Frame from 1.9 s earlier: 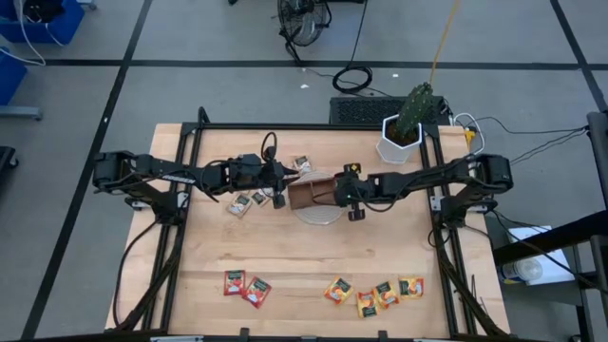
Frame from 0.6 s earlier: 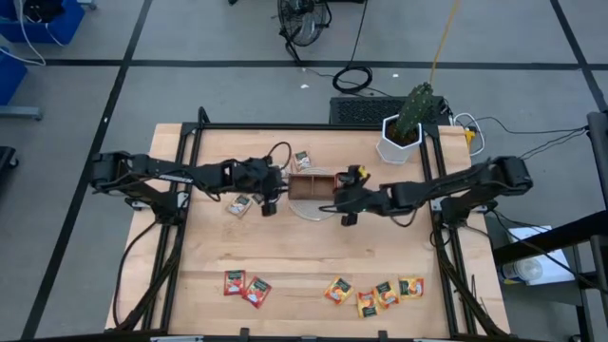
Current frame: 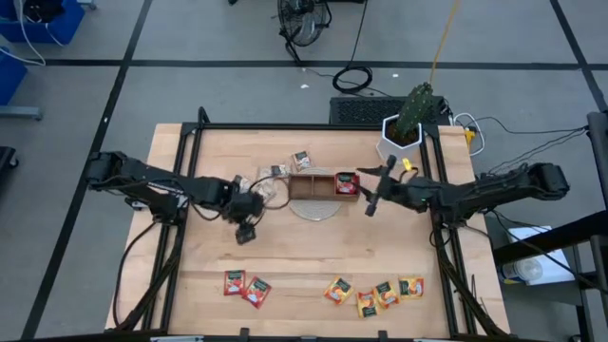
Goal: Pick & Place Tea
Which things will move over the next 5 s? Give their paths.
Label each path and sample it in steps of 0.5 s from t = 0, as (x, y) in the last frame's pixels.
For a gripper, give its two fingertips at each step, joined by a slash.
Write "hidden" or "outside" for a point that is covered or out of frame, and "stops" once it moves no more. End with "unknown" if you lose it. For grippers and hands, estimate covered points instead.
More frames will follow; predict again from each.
red tea bag: (235, 282) (235, 282) (235, 282) (235, 282) hidden (241, 276) (245, 277) hidden hidden (257, 272) (278, 218)
robot's left gripper: (246, 215)/(252, 231) (219, 268)/(239, 273) (220, 298)/(241, 298) (226, 292)/(247, 291) (226, 282)/(246, 280) (234, 278)/(252, 276) (237, 268)/(254, 264) (234, 272)/(250, 271) (235, 276)/(247, 277) (246, 266)/(248, 266) (268, 220)/(269, 221)
robot's right gripper: (350, 180)/(355, 169) (365, 178)/(373, 164) (363, 179)/(371, 166) (363, 180)/(370, 167) stops

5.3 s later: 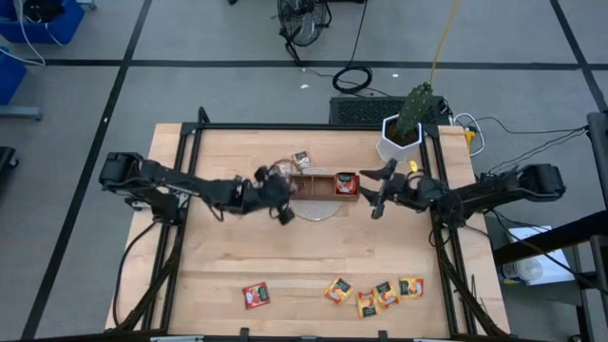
red tea bag: (290, 185) (304, 181) (310, 180) (322, 181) (335, 183) (345, 184) stops
robot's left gripper: (294, 186)/(295, 188) (299, 168)/(301, 170) (303, 173)/(304, 176) (305, 176)/(306, 178) (302, 171)/(307, 182) stops
robot's right gripper: (355, 184)/(359, 172) (318, 186)/(322, 173) (310, 181)/(313, 169) (311, 177)/(312, 174) (319, 181)/(319, 181) (346, 183)/(346, 183) (351, 186)/(351, 186) (354, 183)/(354, 183) (352, 182)/(352, 182) (350, 187)/(350, 187) (349, 188)/(349, 188)

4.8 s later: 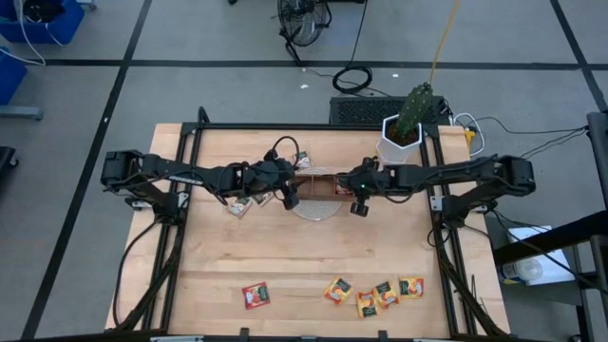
robot's left gripper: (301, 168)/(306, 180) (300, 168)/(306, 180) (299, 169)/(305, 180) (299, 169)/(305, 181) (299, 169)/(305, 181) (299, 169)/(305, 181) (299, 169)/(305, 181) (299, 169)/(304, 181) (271, 209)/(271, 222) (249, 272)/(249, 287) (249, 290)/(252, 304)
robot's right gripper: (349, 187)/(349, 187) (349, 184)/(351, 178) (341, 183)/(345, 172) (338, 195)/(338, 195) (343, 198)/(343, 198) (345, 195)/(345, 195) (347, 187)/(347, 187) (342, 185)/(342, 185) (338, 194)/(340, 186) (338, 193)/(342, 175) (347, 191)/(352, 172)

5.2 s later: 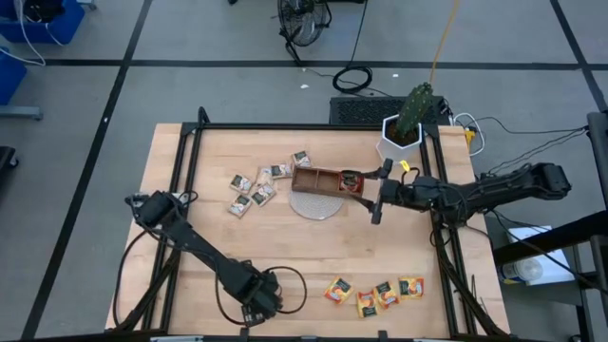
red tea bag: hidden hidden hidden hidden (333, 181) (349, 181) (351, 180) (349, 179) (346, 177) (351, 180) (351, 181)
robot's left gripper: (248, 290)/(251, 304) (251, 286)/(254, 299) (256, 289)/(256, 291) (292, 219)/(292, 219) (335, 180)/(335, 181) (342, 172)/(343, 173) (344, 176)/(344, 177) (344, 175)/(345, 181) (333, 186)/(334, 192) (322, 179)/(324, 185) (322, 179)/(323, 185)
robot's right gripper: (349, 194)/(354, 175) (357, 193)/(362, 175) (357, 193)/(362, 175) (358, 193)/(361, 176) (352, 191)/(358, 175) (347, 187)/(351, 175) (346, 181)/(349, 172) (347, 178)/(347, 178) (353, 179)/(353, 179) (355, 185)/(355, 185) (357, 185)/(357, 185)

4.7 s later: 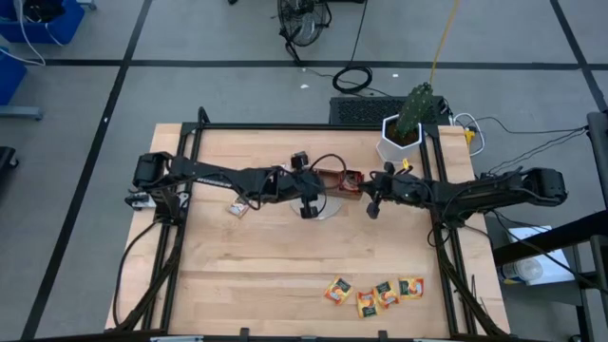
robot's left gripper: (322, 179)/(324, 185) (322, 179)/(323, 185) (322, 179)/(324, 185) (322, 179)/(323, 185) (321, 180)/(322, 186) (319, 180)/(321, 186) (314, 180)/(315, 186) (311, 178)/(312, 185) (306, 180)/(307, 186) (309, 201)/(308, 207) (311, 199)/(309, 205)
robot's right gripper: (356, 184)/(356, 184) (359, 183)/(359, 183) (357, 187)/(357, 187) (353, 187)/(353, 187) (352, 187)/(354, 184) (348, 181)/(353, 172) (345, 192)/(346, 191) (348, 183)/(348, 183) (356, 228)/(356, 228) (367, 279)/(359, 270) (395, 272)/(400, 258)

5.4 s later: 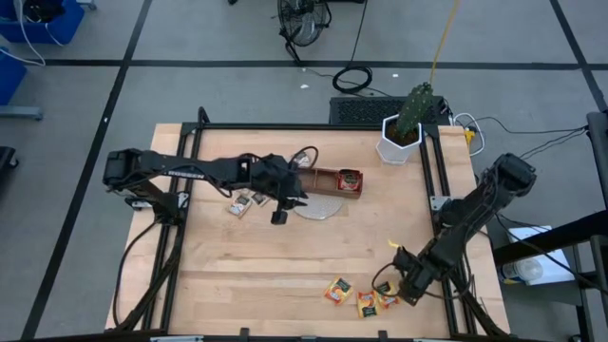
yellow tea bag: hidden hidden (410, 288) (406, 288) hidden hidden hidden hidden hidden hidden (361, 234)
yellow tea bag: (386, 294) (386, 294) (386, 294) (386, 294) (385, 294) (384, 294) (378, 292) (366, 286) (361, 284) stops
robot's right gripper: (411, 291)/(418, 280) (419, 277)/(428, 269) (413, 269)/(422, 264) (380, 256)/(385, 250) (363, 286)/(363, 278) (414, 299)/(417, 295) (409, 299)/(418, 284) (394, 280)/(403, 267) (356, 251)/(364, 236) (359, 240)/(367, 227) (358, 239)/(365, 228)

